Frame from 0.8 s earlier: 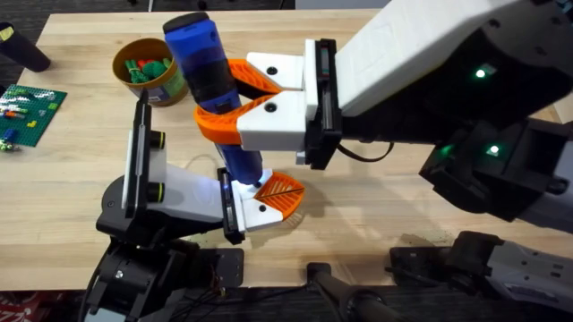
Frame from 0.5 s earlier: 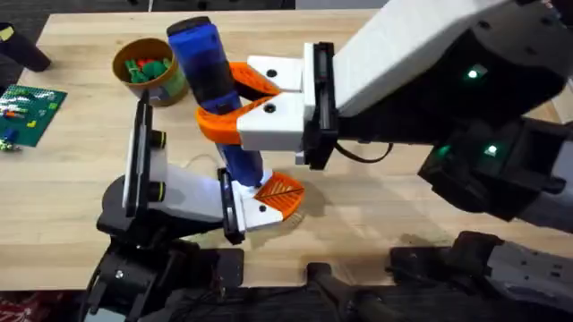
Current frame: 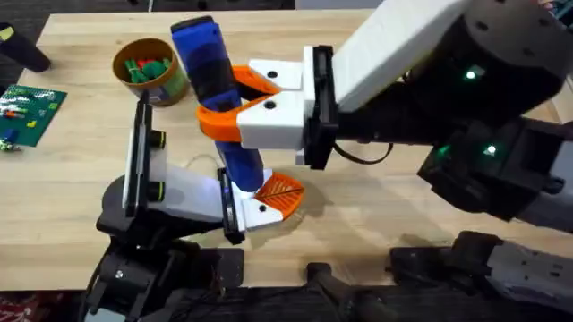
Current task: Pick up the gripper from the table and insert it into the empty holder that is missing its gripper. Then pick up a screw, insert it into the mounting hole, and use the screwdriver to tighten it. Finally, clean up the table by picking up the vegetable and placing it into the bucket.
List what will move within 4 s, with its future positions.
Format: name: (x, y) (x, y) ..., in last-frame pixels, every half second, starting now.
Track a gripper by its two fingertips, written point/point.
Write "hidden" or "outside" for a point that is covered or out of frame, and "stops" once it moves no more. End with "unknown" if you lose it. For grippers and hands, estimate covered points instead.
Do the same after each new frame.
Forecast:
blue electric screwdriver: (220, 102) (223, 92) (227, 82) (227, 89) (228, 92) (228, 91) (227, 91) (224, 79) (220, 66)
right gripper: (198, 111)/(205, 79) (201, 102)/(209, 69) (205, 92)/(213, 59) (206, 98)/(213, 64) (206, 100)/(213, 67) (206, 99)/(213, 66) (206, 99)/(213, 66) (200, 88)/(209, 51) (193, 76)/(205, 35)

